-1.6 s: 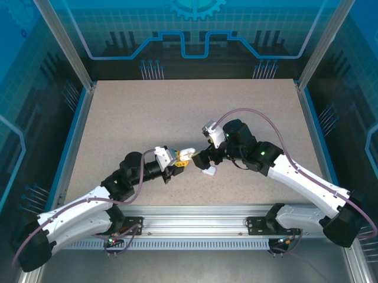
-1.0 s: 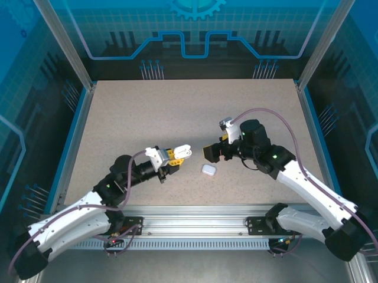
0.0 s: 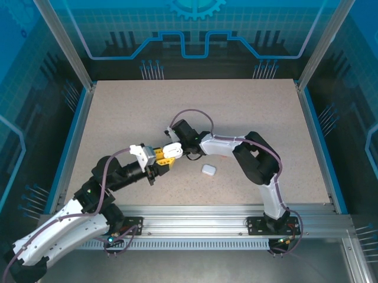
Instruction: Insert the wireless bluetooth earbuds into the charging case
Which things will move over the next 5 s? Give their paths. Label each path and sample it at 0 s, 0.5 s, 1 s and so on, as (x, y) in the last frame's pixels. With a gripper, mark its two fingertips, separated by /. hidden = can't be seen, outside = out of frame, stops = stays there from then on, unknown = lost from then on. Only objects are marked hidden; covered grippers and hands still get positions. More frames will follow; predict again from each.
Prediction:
robot's right gripper: (163, 154)/(170, 152) (161, 154)/(167, 152) (162, 156)/(167, 154) (163, 158)/(167, 156) (164, 158)/(167, 156) (167, 160)/(169, 159) (171, 164)/(175, 161) (172, 164)/(175, 162) (171, 166)/(174, 163) (174, 166)/(176, 164) (196, 151)/(199, 149)

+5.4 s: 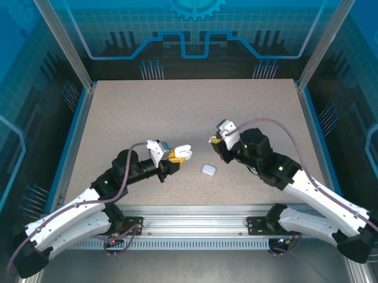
white earbud: (212, 139) (204, 147) hidden hidden hidden hidden hidden (195, 153) (195, 153) (194, 152) hidden
robot's left gripper: (181, 155)/(184, 159) (188, 155)/(190, 159) stops
robot's right gripper: (213, 139)/(216, 136) (203, 150)/(206, 146) (193, 152)/(195, 148) (189, 153)/(191, 149) (189, 155)/(191, 150) (190, 157)/(192, 151) (189, 158)/(193, 149) (200, 147)/(212, 130) (201, 147)/(209, 136) (190, 160)/(193, 150) (193, 158)/(197, 147)

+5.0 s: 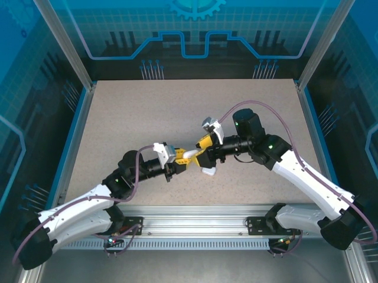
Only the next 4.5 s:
robot's left gripper: (189, 155)/(191, 159) (190, 156)/(193, 160) (189, 161)/(191, 163) (190, 164)/(193, 164) (187, 162)/(197, 163) (161, 140)/(179, 143) (124, 143)/(145, 142) (124, 139)/(145, 141) (129, 138)/(149, 142) (123, 130)/(143, 130)
robot's right gripper: (193, 158)/(197, 147) (222, 138)/(237, 133) (236, 144)/(256, 145) (237, 147)/(256, 147) (240, 149)/(260, 148) (250, 146)/(273, 145) (253, 146)/(274, 146) (248, 133)/(267, 132) (245, 132)/(264, 130) (244, 133)/(263, 130)

